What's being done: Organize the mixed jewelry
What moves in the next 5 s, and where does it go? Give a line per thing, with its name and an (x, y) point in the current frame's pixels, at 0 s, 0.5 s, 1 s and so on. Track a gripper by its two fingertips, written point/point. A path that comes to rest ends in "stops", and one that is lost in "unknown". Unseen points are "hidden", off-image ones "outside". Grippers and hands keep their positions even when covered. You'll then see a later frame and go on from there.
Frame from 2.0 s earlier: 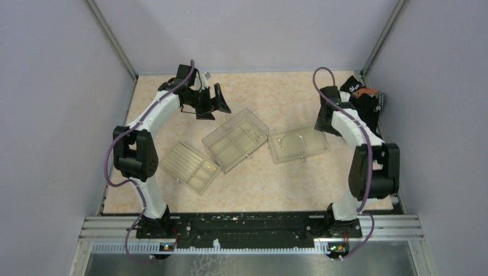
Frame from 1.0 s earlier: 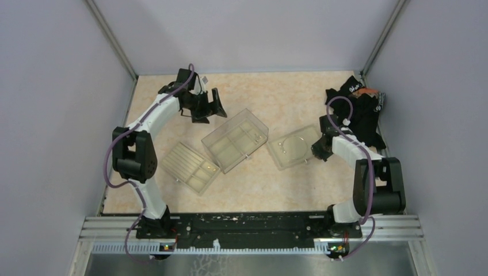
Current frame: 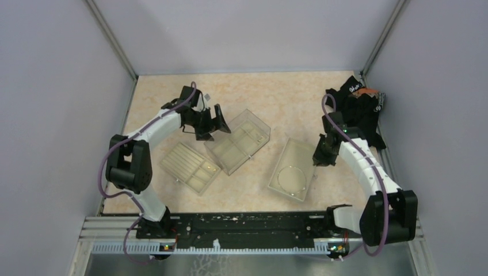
clear acrylic jewelry box: (238, 142) (245, 144) (246, 145) (248, 146) (248, 146) (248, 147) (247, 149) (246, 152) (247, 159) stops
beige drawer tray with necklace: (293, 169) (288, 167) (280, 163) (280, 163) (275, 160) (274, 160) (274, 162) (274, 163) (276, 169) stops
robot's left gripper: (215, 139)/(231, 132) (229, 133)/(243, 125) (224, 142)/(238, 134) (230, 137)/(244, 130) (232, 141)/(246, 134) (232, 142)/(246, 135) (232, 144)/(246, 137) stops
robot's right gripper: (316, 164)/(317, 164) (313, 164)/(313, 164) (302, 163)/(302, 163) (302, 161)/(303, 162) (298, 157)/(298, 157) (296, 158)/(296, 158) (294, 160)/(295, 160) (295, 159)/(296, 159) (295, 161)/(296, 161) stops

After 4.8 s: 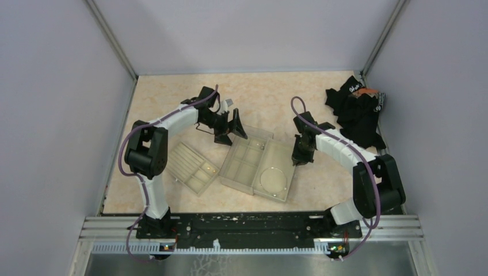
clear acrylic jewelry box: (247, 159) (247, 159) (247, 159) (247, 159) (247, 159) (251, 154) (261, 139) (266, 130) stops
beige drawer tray with necklace: (275, 170) (275, 169) (269, 167) (253, 160) (248, 159) (252, 153) (262, 138) (267, 130) stops
robot's left gripper: (234, 145)/(247, 138) (234, 147)/(247, 141) (235, 149)/(248, 142) (236, 150)/(249, 143) (234, 147)/(248, 141) (233, 152)/(247, 145) (250, 121)/(263, 113) (195, 121)/(213, 114) (168, 160)/(187, 150) (165, 174)/(172, 168) (172, 177)/(173, 176)
robot's right gripper: (295, 164)/(295, 164) (293, 162)/(294, 162) (289, 161)/(290, 161) (268, 154)/(272, 156) (283, 152)/(283, 152) (267, 153)/(268, 153) (285, 127)/(287, 128) (299, 129)/(309, 134) (296, 134)/(305, 138) (293, 136)/(301, 140) (292, 139)/(300, 142)

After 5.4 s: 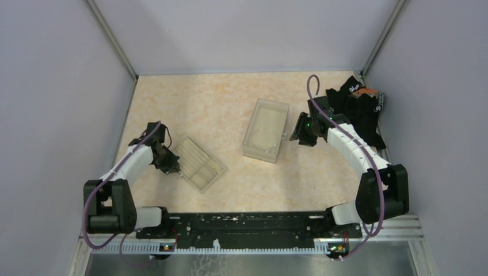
clear acrylic jewelry box: (266, 130) (266, 130) (266, 130) (264, 115) (263, 104) stops
beige drawer tray with necklace: (267, 130) (267, 130) (266, 129) (264, 115) (263, 105) stops
beige drawer tray with ring slots: (197, 164) (210, 159) (215, 157) (216, 158) (223, 168) (246, 182) (246, 182) (247, 181) (256, 173) (265, 166) (265, 166)
robot's left gripper: (180, 170)/(180, 170) (195, 152)/(205, 144) (187, 123)/(198, 114) (187, 136)/(199, 129) (188, 159)/(199, 152) (203, 182)/(216, 176) (202, 156)/(215, 149) (204, 153)/(217, 146) (208, 151)/(221, 144) (212, 139)/(226, 131) (219, 116)/(233, 108)
robot's right gripper: (291, 139)/(299, 142) (290, 139)/(298, 142) (268, 157)/(276, 157) (266, 141)/(271, 141) (255, 144)/(264, 144) (270, 164)/(282, 166) (267, 180)/(275, 181) (275, 183)/(276, 184) (289, 160)/(293, 159) (294, 151)/(304, 154) (287, 169)/(294, 177)

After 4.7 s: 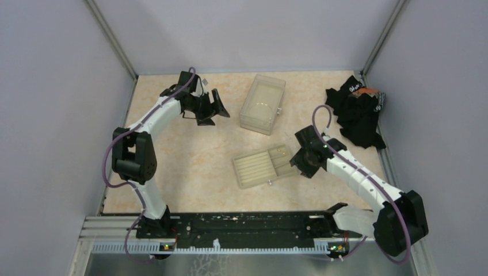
beige drawer tray with ring slots: (265, 166) (264, 167) (272, 167) (292, 159) (299, 135) (297, 112) (298, 130) (301, 139) stops
robot's left gripper: (215, 124)/(229, 116) (222, 114)/(238, 107) (224, 114)/(240, 108) (230, 104)/(245, 98) (234, 100)/(249, 96) (236, 102)/(251, 100) (237, 110)/(251, 108) (235, 112)/(249, 111) (230, 110)/(246, 108) stops
robot's right gripper: (294, 165)/(302, 172) (283, 172)/(288, 178) (288, 175)/(289, 175) (322, 152)/(323, 153) (325, 121)/(325, 121) (320, 105)/(320, 105) (318, 122)/(318, 122) (320, 121)/(329, 123) (312, 143)/(319, 146) (313, 146)/(317, 148) (315, 148)/(317, 149)

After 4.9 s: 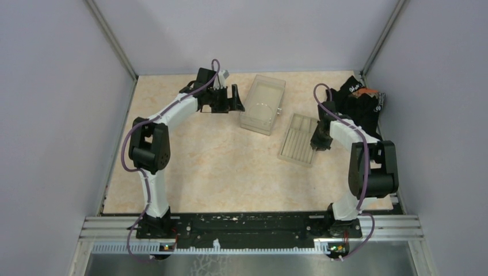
beige drawer tray with ring slots: (301, 140) (301, 140) (299, 127) (297, 115) (293, 108) (290, 106) (287, 106) (286, 108) (284, 108) (276, 107) (263, 106)
robot's left gripper: (229, 112)/(244, 110) (229, 112)/(244, 110) (232, 103)/(247, 100) (237, 107)/(252, 104) (240, 106)/(255, 103) (242, 106)/(256, 103) (242, 107)/(256, 104) (242, 110)/(256, 107) stops
robot's right gripper: (315, 148)/(317, 149) (318, 148)/(318, 148) (322, 126)/(322, 126) (314, 121)/(314, 121) (310, 114)/(310, 114) (306, 114)/(307, 114) (303, 113)/(304, 113) (302, 115)/(303, 115) (300, 113)/(301, 113) (293, 113)/(294, 113) (273, 113)/(273, 113)

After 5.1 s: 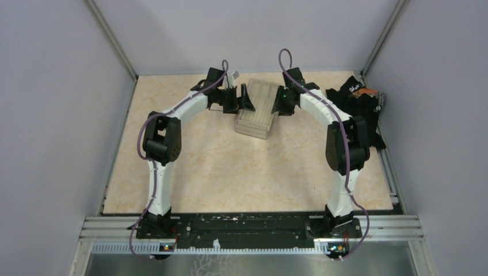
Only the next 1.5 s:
robot's left gripper: (242, 113)/(255, 110) (243, 111)/(257, 109) (243, 110)/(257, 107) (237, 96)/(253, 94)
robot's right gripper: (271, 112)/(277, 114) (283, 109)/(283, 109) (275, 114)/(275, 114) (288, 100)/(298, 105)

